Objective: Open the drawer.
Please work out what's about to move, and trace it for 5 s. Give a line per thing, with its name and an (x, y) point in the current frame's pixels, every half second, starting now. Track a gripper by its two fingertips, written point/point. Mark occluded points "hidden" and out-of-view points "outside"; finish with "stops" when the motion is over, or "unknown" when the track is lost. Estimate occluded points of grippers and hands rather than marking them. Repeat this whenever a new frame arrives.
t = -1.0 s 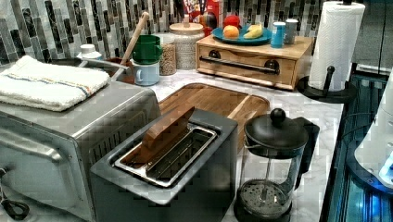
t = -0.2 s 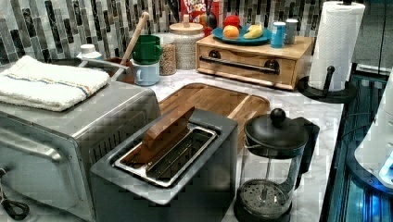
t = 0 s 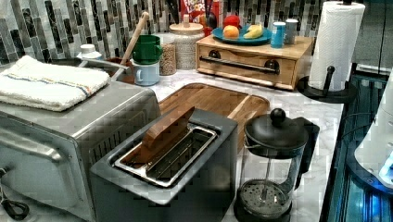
black robot gripper: (176, 23)/(208, 20) (189, 39)/(215, 31) (210, 44)/(226, 33) (213, 41)/(228, 30) (216, 38)/(230, 28) (218, 50)/(232, 39) (223, 63)/(237, 52) (228, 74)/(240, 62) (227, 79)/(240, 66) (222, 76)/(238, 64) (214, 80)/(228, 69)

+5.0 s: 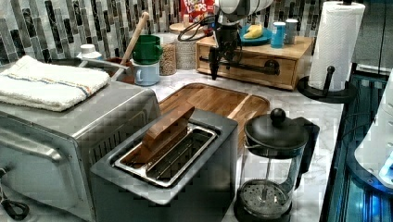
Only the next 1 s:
wooden drawer with black handle: (251, 61) (250, 62) (244, 67)
black robot gripper: (214, 80)/(228, 69) (212, 74)/(229, 64) (200, 80)/(218, 69)

